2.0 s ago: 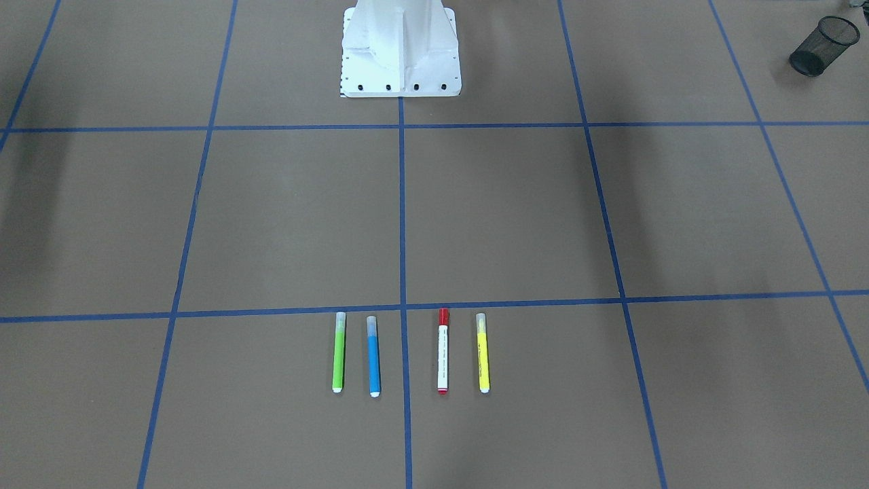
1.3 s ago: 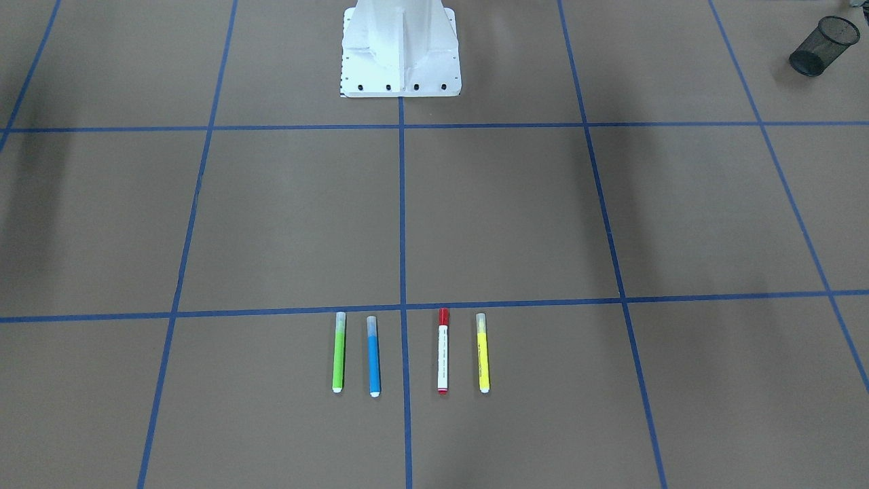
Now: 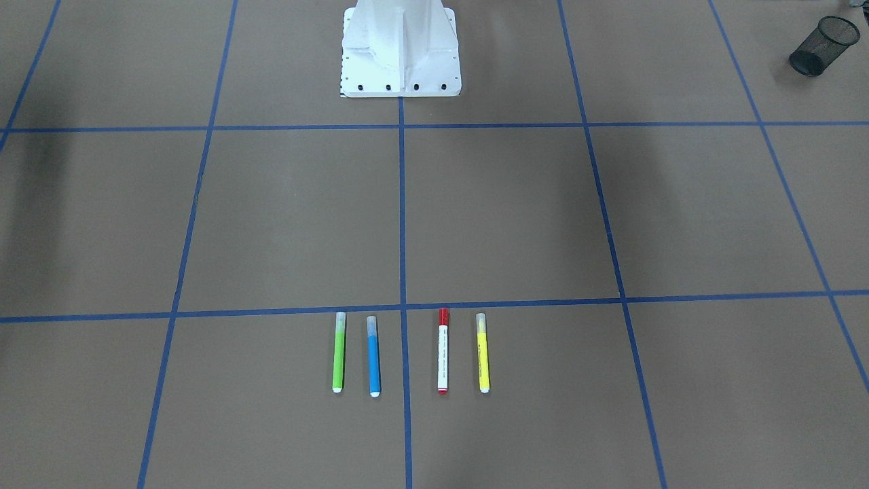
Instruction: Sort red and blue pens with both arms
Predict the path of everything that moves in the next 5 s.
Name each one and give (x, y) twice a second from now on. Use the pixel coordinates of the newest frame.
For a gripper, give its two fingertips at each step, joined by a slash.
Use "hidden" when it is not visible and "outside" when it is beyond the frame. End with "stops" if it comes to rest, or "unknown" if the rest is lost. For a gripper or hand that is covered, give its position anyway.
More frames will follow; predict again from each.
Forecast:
robot's left gripper: outside outside/(859, 207) (844, 262)/(781, 235) (730, 288)/(672, 258) (627, 307)/(572, 281) (530, 325)/(475, 308) (469, 330)/(414, 324) (453, 321)/(403, 318) (450, 321)/(407, 318) (455, 324)/(413, 320) (450, 324)/(418, 320)

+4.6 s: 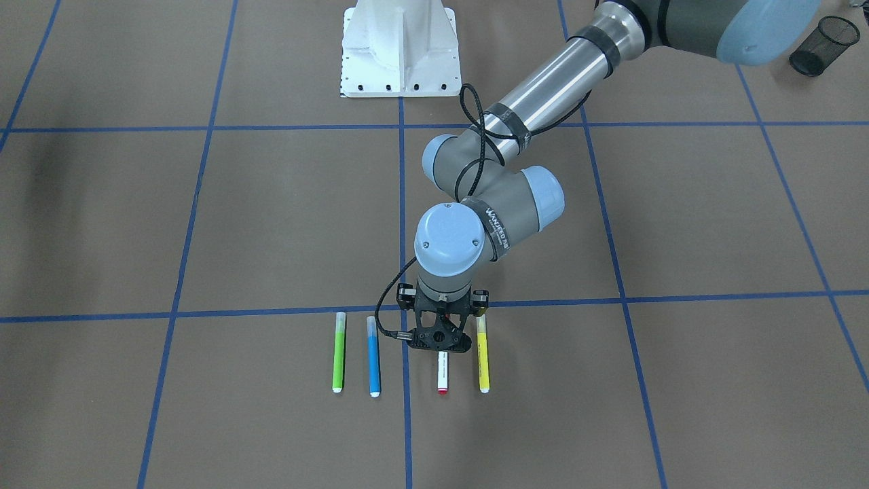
red and white marker pen: (443, 352) (443, 352) (443, 352) (443, 352) (452, 331) (466, 299) (480, 267) (548, 229) (655, 185) hidden hidden
robot's left gripper: (454, 324)/(414, 320) (450, 324)/(419, 320) (450, 323)/(421, 321) (448, 324)/(426, 322) (442, 327)/(432, 326) (432, 316)/(422, 315) (465, 263)/(455, 261) (533, 194)/(523, 191) (643, 158)/(633, 155) (792, 114)/(781, 112) (868, 76)/(860, 74)

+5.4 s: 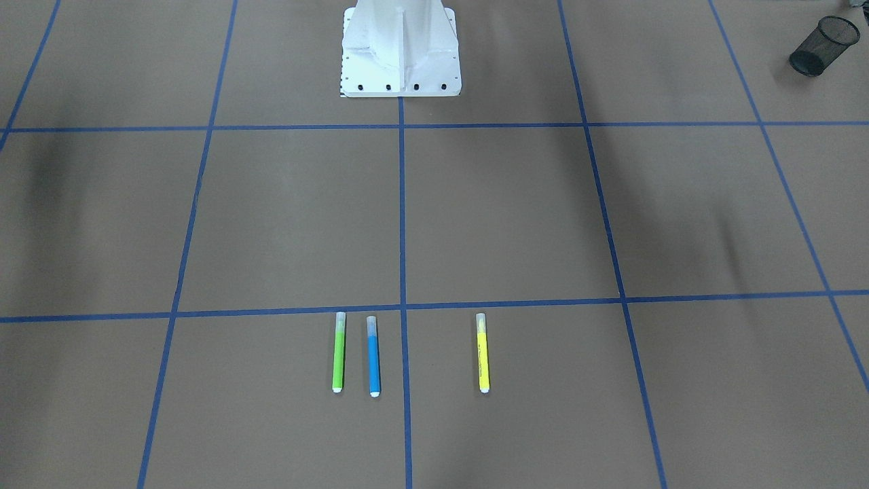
red and white marker pen: hidden hidden (858, 30) (857, 19) (856, 8) (846, 12) (835, 19) (827, 26) (826, 33) (826, 39) (826, 41)
robot's left gripper: outside (843, 48)/(839, 48) (801, 31)/(799, 31) (808, 2)/(809, 3) outside (797, 9)/(800, 12) (790, 15)/(794, 18) (796, 18)/(800, 21) (802, 13)/(817, 24) (833, 6)/(852, 19) outside

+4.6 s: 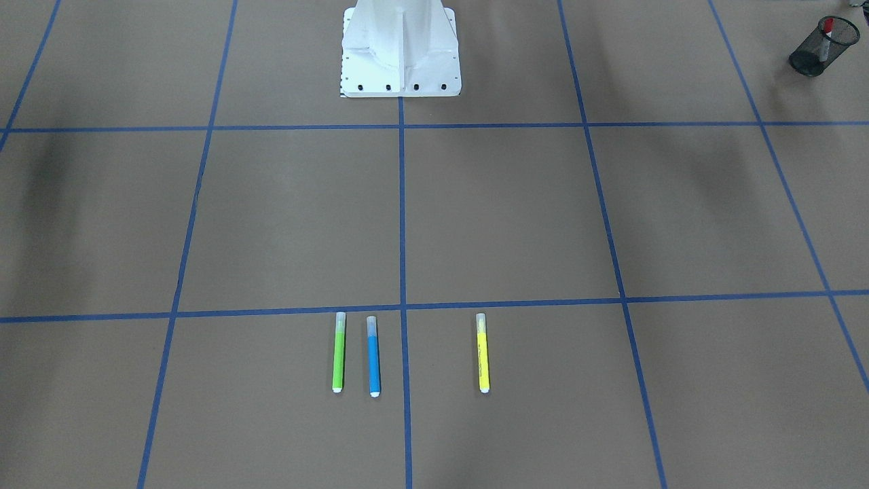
robot's left gripper: (843, 5)/(861, 18) outside outside outside outside outside outside/(867, 150) outside/(866, 151) outside/(865, 151) outside/(867, 155) outside/(868, 159)
robot's right gripper: outside outside outside outside outside (113, 275)/(48, 288) (217, 274)/(155, 280) (330, 279)/(272, 277) (378, 310)/(321, 305) (387, 325)/(331, 325) (395, 327)/(342, 329)

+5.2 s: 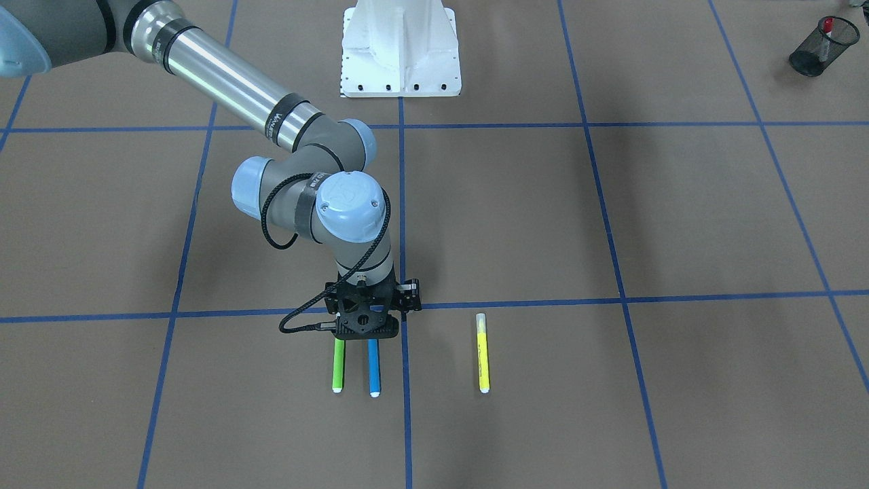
blue marker pen: (373, 357) (373, 357) (373, 357) (373, 357) (373, 357) (373, 357) (373, 357) (366, 354) (357, 348) (347, 342) (268, 343)
robot's right gripper: (395, 326)/(344, 328) (379, 332)/(345, 333) (374, 333)/(348, 334) (369, 334)/(351, 334) (370, 332)/(353, 333) (371, 331)/(354, 331) (368, 331)/(357, 331) (367, 331)/(358, 331) (378, 327)/(367, 328) (354, 310)/(343, 311) (272, 302)/(260, 305)

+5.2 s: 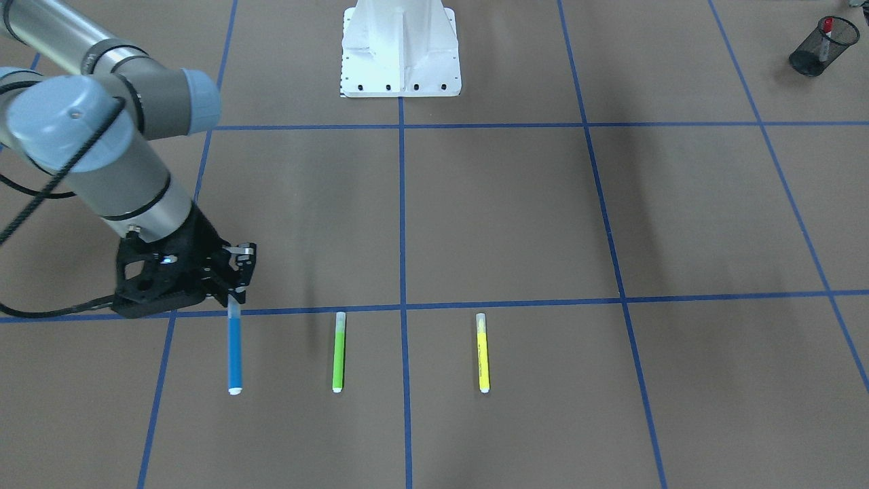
blue marker pen: (235, 344) (105, 320) (18, 304) hidden hidden hidden hidden hidden hidden hidden hidden
robot's right gripper: (230, 303)/(217, 306) (88, 287)/(74, 291) outside outside outside outside outside outside outside outside outside

